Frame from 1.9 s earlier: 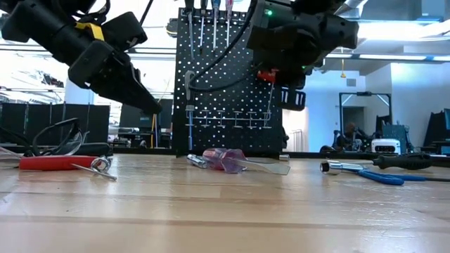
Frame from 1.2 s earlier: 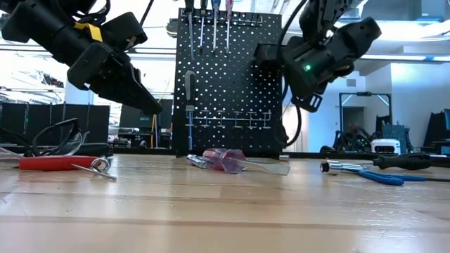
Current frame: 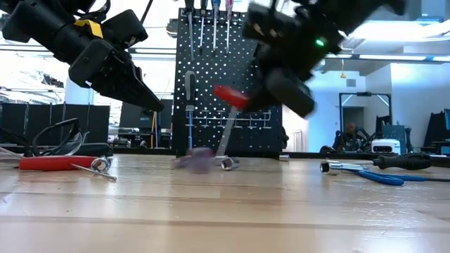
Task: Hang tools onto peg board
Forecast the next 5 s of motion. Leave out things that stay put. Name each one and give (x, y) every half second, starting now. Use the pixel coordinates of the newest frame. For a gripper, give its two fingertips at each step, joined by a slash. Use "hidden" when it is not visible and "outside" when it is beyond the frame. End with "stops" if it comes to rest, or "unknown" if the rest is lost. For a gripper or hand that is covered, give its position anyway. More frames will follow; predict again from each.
small red T-handle hex key: (229, 114) (240, 74) (252, 34) (242, 35) (232, 36) (233, 33) (237, 28) (241, 25) (256, 33) (264, 83) (266, 90)
screwdriver with clear and red handle: (196, 162) (154, 161) (112, 160) stops
robot's left gripper: (163, 108)/(162, 109) (160, 111)/(158, 113) (201, 38)/(200, 34) (231, 59)/(233, 57) (232, 58)/(232, 58) (234, 57)/(234, 57) (234, 50)/(234, 50) (234, 49)/(234, 49) (221, 78)/(221, 77) (187, 95)/(186, 94) (190, 90)/(189, 89)
robot's right gripper: (243, 107)/(244, 100) (260, 31)/(263, 26) (266, 37)/(270, 32) (241, 33)/(245, 26) (242, 36)/(245, 30) (244, 42)/(254, 31) (258, 27)/(261, 36) (246, 16)/(247, 22) (267, 29)/(268, 30) (270, 73)/(272, 71) (271, 82)/(273, 80)

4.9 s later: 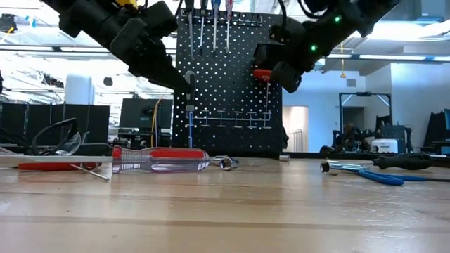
small red T-handle hex key: (266, 88) (266, 99) (267, 109) (267, 118) stops
large red T-handle hex key: (65, 167) (65, 167) (65, 167) (65, 167) (65, 167) (70, 166) (94, 165) (124, 162) (147, 160) (150, 160) (160, 160)
screwdriver with clear and red handle: (112, 160) (112, 160) (112, 160) (112, 160) (112, 160) (116, 160) (134, 161) (183, 161) (241, 162) stops
chrome socket wrench: (223, 163) (223, 163) (223, 163) (223, 163) (223, 163) (223, 163) (224, 163) (219, 162) (211, 160) stops
robot's left gripper: (190, 91)/(189, 89) (190, 91)/(189, 89) (190, 90)/(189, 88) (190, 90)/(189, 88) (181, 83)/(179, 81) (115, 88)/(106, 88) (86, 144)/(72, 146) (157, 138)/(156, 143) (141, 121)/(137, 124) (136, 158)/(132, 161) (148, 162)/(146, 164)
robot's right gripper: (271, 80)/(273, 77) (270, 90)/(272, 89) (271, 94)/(273, 94) (268, 95)/(274, 93) (262, 84)/(266, 81) (263, 74)/(267, 76) (222, 67)/(226, 74) (204, 74)/(209, 79) (202, 102)/(209, 105) (202, 100)/(209, 104) (204, 98)/(210, 100)

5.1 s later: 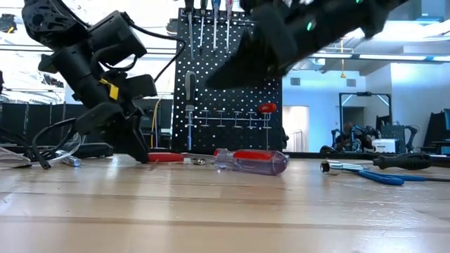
large red T-handle hex key: (162, 160) (161, 127) (160, 116) (159, 116) (181, 111) (217, 104) (177, 65) (172, 65) (170, 67) (171, 66) (231, 64)
robot's left gripper: (148, 158)/(146, 160) (155, 109)/(153, 113) (152, 105)/(150, 109) (152, 105)/(150, 109) (153, 105)/(148, 113) (161, 102)/(158, 108) (178, 76)/(173, 68) (177, 65)/(177, 65) (173, 76)/(173, 76) (171, 76)/(171, 76) (147, 120)/(146, 122)
robot's right gripper: (208, 85)/(214, 87) (194, 90)/(201, 86) (169, 110)/(175, 96) (169, 110)/(173, 101) (181, 105)/(184, 100) (227, 90)/(229, 83) (193, 59)/(197, 52) (189, 58)/(193, 51) (184, 72)/(195, 66) (179, 58)/(181, 60) (248, 54)/(250, 54)

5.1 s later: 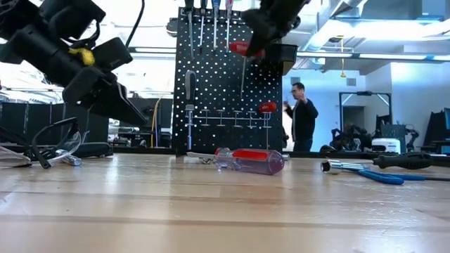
large red T-handle hex key: (246, 63) (251, 82) (251, 83) (250, 89) (250, 89) (250, 89) (243, 108) stops
robot's right gripper: (249, 54)/(251, 53) (254, 72)/(256, 71) (253, 76)/(255, 75) (252, 82)/(255, 81) (252, 84)/(255, 83) (252, 85)/(255, 83) (250, 85)/(256, 82) (236, 70)/(242, 66) (228, 67)/(234, 63) (238, 99)/(249, 94) (230, 107)/(245, 111)

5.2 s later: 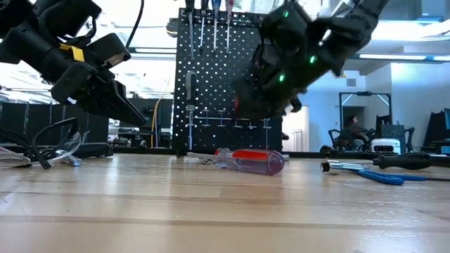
large red T-handle hex key: (240, 107) (238, 106) (236, 106) (230, 98) (217, 80) (202, 44) (193, 6) (199, 29) (198, 26) stops
robot's left gripper: (145, 122)/(143, 123) (145, 123)/(143, 124) (145, 123)/(143, 124) (145, 123)/(142, 124) (144, 123)/(142, 124) (144, 121)/(142, 123) (156, 77)/(147, 76) (170, 59)/(157, 58) (185, 68)/(174, 67) (178, 55)/(177, 54) (178, 55)/(178, 55)
robot's right gripper: (233, 117)/(250, 118) (229, 122)/(247, 124) (223, 110)/(239, 113) (220, 108)/(226, 109) (211, 84)/(216, 87) (194, 45)/(193, 54) outside outside/(201, 17) outside/(200, 10) outside/(198, 14) outside/(197, 17)

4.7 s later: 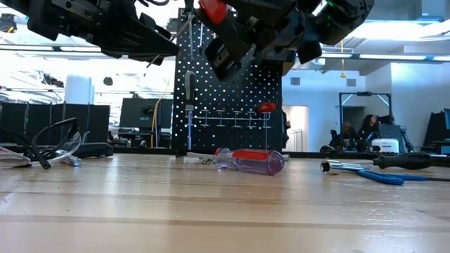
large red T-handle hex key: (196, 24) (196, 24) (191, 33) (184, 42) (186, 43) (188, 41) (188, 48) (187, 47) (196, 50) (242, 73) (249, 82)
robot's left gripper: (178, 54)/(178, 54) (177, 55)/(177, 55) (169, 64)/(169, 64) (162, 69)/(162, 69) (168, 66)/(168, 66) (176, 60)/(176, 60) (176, 65)/(176, 65) (176, 66)/(176, 66) (175, 71)/(175, 70) (167, 99)/(167, 95) (166, 100)/(166, 97)
robot's right gripper: outside/(198, 15) outside/(194, 19) (206, 20)/(195, 43) (212, 64)/(207, 82) (256, 50)/(258, 53) (225, 80)/(231, 77) (208, 50)/(224, 42) (199, 53)/(211, 39) (207, 53)/(211, 46) (252, 64)/(252, 56) (257, 70)/(258, 63)

